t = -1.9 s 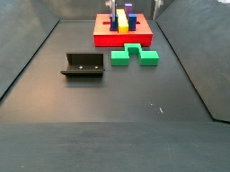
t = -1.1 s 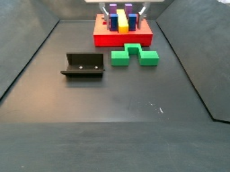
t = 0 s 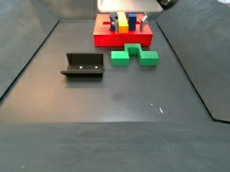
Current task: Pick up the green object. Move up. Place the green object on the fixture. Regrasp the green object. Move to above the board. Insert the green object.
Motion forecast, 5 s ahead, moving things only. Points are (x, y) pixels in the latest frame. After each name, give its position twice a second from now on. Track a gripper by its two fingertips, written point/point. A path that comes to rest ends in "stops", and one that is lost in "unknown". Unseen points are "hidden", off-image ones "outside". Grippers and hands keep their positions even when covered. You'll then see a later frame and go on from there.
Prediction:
green arch-shaped block: (134, 55) (134, 55) (134, 55) (134, 55) (133, 55) (133, 55) (134, 54) (133, 52) (133, 44) (129, 45) (117, 34)
gripper: (116, 31)/(139, 31) (123, 37)/(145, 38) (120, 42)/(141, 42) (121, 45)/(142, 45) (124, 48)/(137, 48) (125, 48)/(135, 48) (127, 47)/(136, 47) (125, 46)/(134, 47) (125, 34)/(135, 34) (121, 38)/(132, 38) (110, 24)/(121, 25)

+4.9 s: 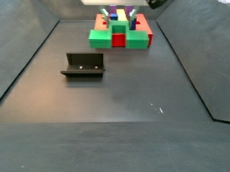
green arch-shaped block: (119, 36) (109, 28) (103, 30) (97, 33) (91, 41) (84, 50) (79, 56) (80, 59) stops
gripper: (112, 27)/(124, 27) (102, 16)/(114, 16) (95, 16)/(107, 15) (90, 19)/(102, 18) (83, 27)/(96, 27) (77, 37)/(89, 37) (73, 42)/(85, 42) (67, 45)/(93, 45) (60, 25)/(88, 25) (44, 3)/(75, 3) outside

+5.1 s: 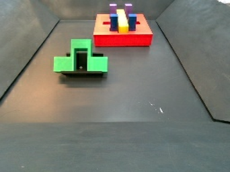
gripper: outside outside outside (34, 5)/(65, 5) (41, 14)/(71, 13) (47, 22)/(76, 20) (51, 25)/(78, 23) (59, 31)/(85, 27) (61, 33)/(88, 30) (65, 42)/(90, 38) (69, 50)/(94, 46)

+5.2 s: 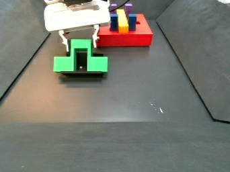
green arch-shaped block: (81, 59) (81, 59) (82, 57) (83, 54) (83, 51) (80, 36) (73, 0) hidden hidden hidden hidden
gripper: (69, 51)/(94, 48) (70, 51)/(95, 48) (76, 49)/(87, 47) (75, 46)/(87, 44) (77, 42)/(88, 41) (73, 26)/(85, 25) outside outside outside outside outside

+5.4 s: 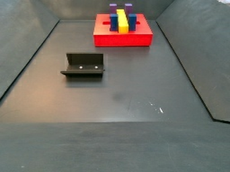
green arch-shaped block: hidden hidden (118, 3) (119, 5) (123, 6) (123, 8) (122, 10) (122, 12) (121, 13) stops
gripper: outside outside outside outside outside outside (117, 0)/(126, 1) (118, 2)/(127, 3) (116, 5)/(125, 6) (116, 6)/(125, 6) (118, 6)/(127, 6)

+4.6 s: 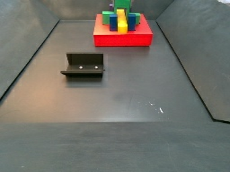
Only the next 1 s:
green arch-shaped block: (121, 14) (123, 14) (121, 20)
gripper: (116, 5)/(125, 6) (118, 6)/(126, 6) (116, 14)/(125, 14)

